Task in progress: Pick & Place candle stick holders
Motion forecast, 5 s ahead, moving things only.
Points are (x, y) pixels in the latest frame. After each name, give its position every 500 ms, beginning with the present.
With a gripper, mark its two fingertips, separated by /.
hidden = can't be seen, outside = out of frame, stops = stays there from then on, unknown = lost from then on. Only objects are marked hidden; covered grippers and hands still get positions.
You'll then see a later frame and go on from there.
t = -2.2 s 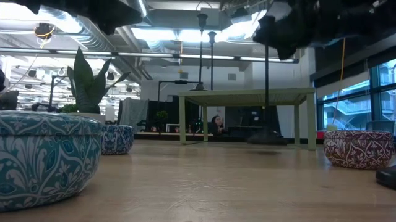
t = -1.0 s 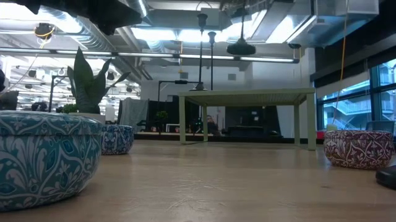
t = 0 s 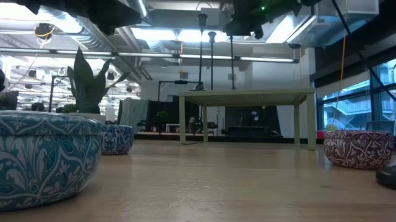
robot's right gripper: (223, 32)/(226, 35) (222, 36)/(226, 39) (222, 35)/(227, 39) (230, 15)/(237, 20) outside outside outside outside outside outside outside

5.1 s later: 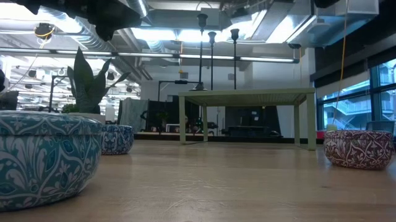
black candlestick holder: hidden (355, 74) (306, 58) (257, 42) (235, 39) (230, 45) (227, 49) stops
robot's right gripper: outside outside outside outside (230, 6)/(233, 10) (225, 16)/(229, 20) (222, 14)/(227, 18) (221, 17)/(225, 21) (220, 17)/(226, 22) outside/(235, 3) outside

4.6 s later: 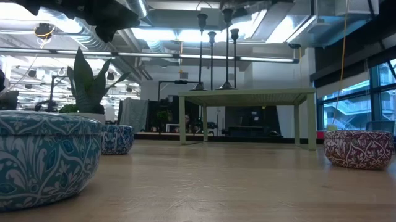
robot's right gripper: outside outside (315, 3)/(301, 34) (351, 34)/(327, 59) (360, 44)/(333, 66) (364, 43)/(336, 66) (364, 39)/(338, 65) (368, 102)/(343, 108) (372, 122)/(349, 122) (375, 131)/(346, 132) (370, 131)/(344, 132)

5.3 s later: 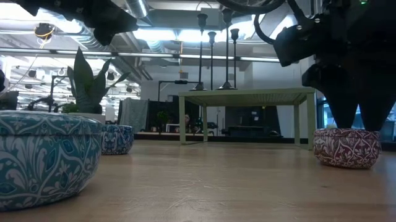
red and white patterned candle tin: (347, 149) (343, 148) (332, 147) (317, 147) (317, 147) (317, 147) (317, 147) (316, 141) (306, 108) (294, 77) (278, 55)
robot's right gripper: (370, 131)/(344, 132) (366, 131)/(341, 132) (352, 129)/(332, 132) (330, 127)/(315, 128) (320, 126)/(303, 126) (312, 121)/(298, 126) (321, 142)/(305, 142) (321, 142)/(306, 142) (312, 129)/(298, 132) (299, 57)/(288, 69) (282, 43)/(276, 48)

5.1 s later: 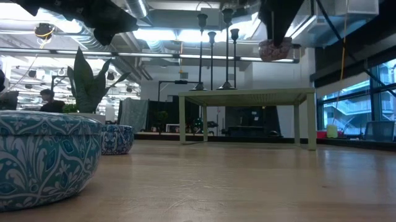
red and white patterned candle tin: (275, 50) (269, 67) (272, 72) (282, 66) (302, 58) (305, 70) (289, 77) (282, 91) stops
robot's right gripper: (277, 46)/(272, 50) (267, 66)/(267, 67) (268, 75)/(268, 79) (282, 64)/(280, 69) (311, 52)/(309, 58) (306, 70)/(309, 73) (283, 74)/(298, 78) (270, 89)/(286, 92) stops

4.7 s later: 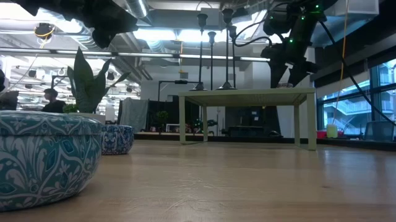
red and white patterned candle tin: (283, 89) (283, 89) (282, 89) (281, 89) (280, 89) (280, 89) (280, 89) (280, 89) (279, 89) (274, 90) (270, 90)
robot's right gripper: (271, 89)/(286, 92) (271, 89)/(286, 92) (270, 89)/(285, 92) (271, 89)/(285, 92) (277, 69)/(290, 75) (298, 66)/(310, 72) (302, 71)/(303, 71) (295, 80)/(295, 80) (290, 87)/(291, 87) (286, 87)/(286, 87) (279, 86)/(279, 86)

